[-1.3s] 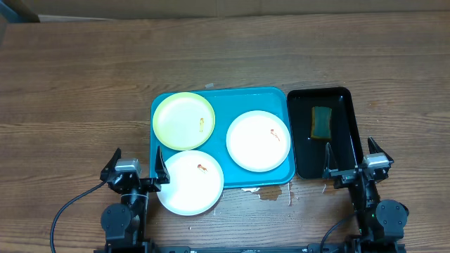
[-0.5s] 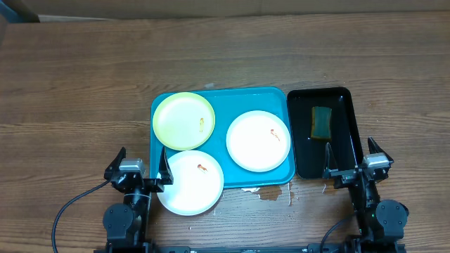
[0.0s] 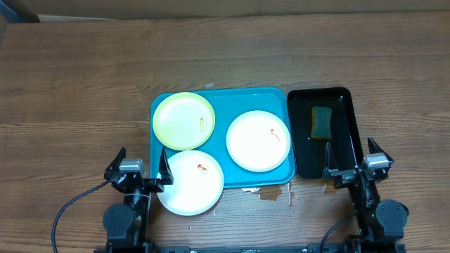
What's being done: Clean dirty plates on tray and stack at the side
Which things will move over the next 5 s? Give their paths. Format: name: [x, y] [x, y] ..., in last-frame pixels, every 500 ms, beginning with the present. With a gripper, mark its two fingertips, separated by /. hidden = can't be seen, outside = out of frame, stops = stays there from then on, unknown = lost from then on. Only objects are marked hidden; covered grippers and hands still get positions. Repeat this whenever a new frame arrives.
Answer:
robot's left gripper: [125, 149]/[162, 148] [125, 149]/[162, 148] [125, 149]/[162, 148] [125, 149]/[162, 148] [125, 149]/[162, 148] [130, 147]/[167, 148] [125, 140]/[166, 148] [138, 118]/[176, 114] [191, 125]/[198, 123] [221, 136]/[230, 136] [219, 137]/[230, 137]

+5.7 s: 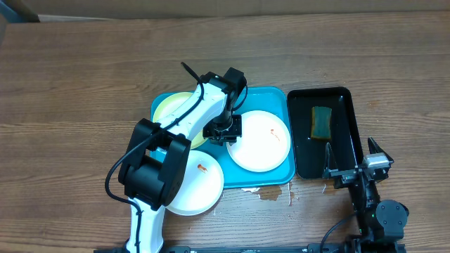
robot's right gripper: [328, 144]/[367, 139] [328, 143]/[368, 137] [334, 137]/[375, 130] [315, 137]/[348, 139] [321, 121]/[337, 126] [317, 128]/[336, 135] [309, 134]/[329, 139] [321, 140]/[322, 141] [309, 128]/[335, 134] [317, 132]/[325, 134] [310, 123]/[335, 128]

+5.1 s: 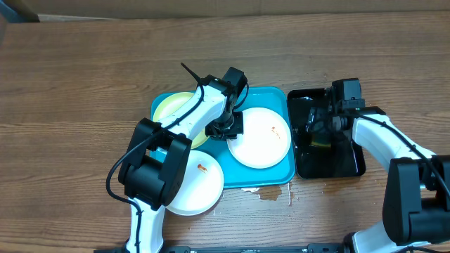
green and yellow sponge: [321, 131] [321, 130] [321, 130] [321, 130] [323, 132] [329, 128] [333, 126] [332, 129] [330, 129] [302, 122] [283, 121]
robot's right gripper: [309, 121]/[335, 126] [319, 122]/[323, 123] [317, 117]/[326, 119] [311, 131]/[335, 136] [322, 134]/[322, 134] [328, 122]/[328, 122] [335, 125]/[335, 125] [334, 129]/[334, 129] [329, 129]/[329, 129] [290, 123]/[290, 123] [283, 120]/[284, 120]

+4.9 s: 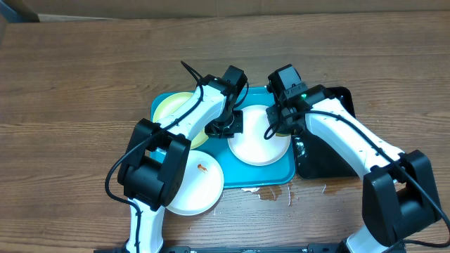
green and yellow sponge: [283, 122] [283, 122] [282, 125] [280, 125] [275, 126] [263, 131] [275, 124] [310, 113] [325, 125] stops
robot's left gripper: [228, 137]/[228, 137] [223, 137]/[223, 137] [223, 137]/[223, 137] [223, 137]/[223, 137] [223, 137]/[223, 137] [223, 137]/[223, 137] [223, 137]/[223, 137] [222, 137]/[223, 137] [221, 137]/[223, 136] stops
robot's right gripper: [282, 120]/[282, 120] [282, 121]/[282, 121] [277, 122]/[277, 122] [276, 121]/[276, 121] [275, 125]/[275, 125] [260, 132]/[260, 132] [260, 123]/[260, 123] [320, 106]/[320, 106] [321, 123]/[326, 125] [318, 118]/[334, 123] [363, 86]/[391, 103]

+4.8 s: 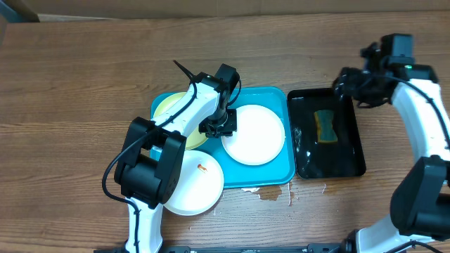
white plate: [253, 135] [253, 135] [260, 119] [268, 102] [284, 91] [317, 99] [335, 102] [333, 100] [296, 98] [202, 91] [108, 83]
robot's left gripper: [218, 136]/[227, 135] [217, 133]/[230, 132] [225, 135]/[225, 135] [225, 104]/[226, 104] [253, 87]/[253, 87] [294, 95]/[294, 95] [313, 92]/[313, 92] [314, 87]/[314, 88] [297, 82]/[298, 82] [197, 66]/[197, 66] [81, 98]/[81, 98]
robot's right gripper: [334, 86]/[356, 94] [399, 93]/[425, 116] [403, 94]/[429, 118] stops

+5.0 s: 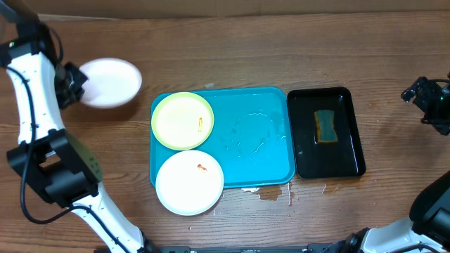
white plate: [108, 83] [108, 106] stops
robot's left gripper: [81, 98]/[81, 98] [81, 126]/[85, 123] [102, 127]/[123, 106] [127, 128]/[158, 115] [157, 171]/[191, 168] [155, 209]/[169, 202] [164, 226]/[185, 213] [173, 216]/[188, 205] [172, 218]/[182, 210] [174, 221]/[180, 216] [175, 220]/[179, 217]

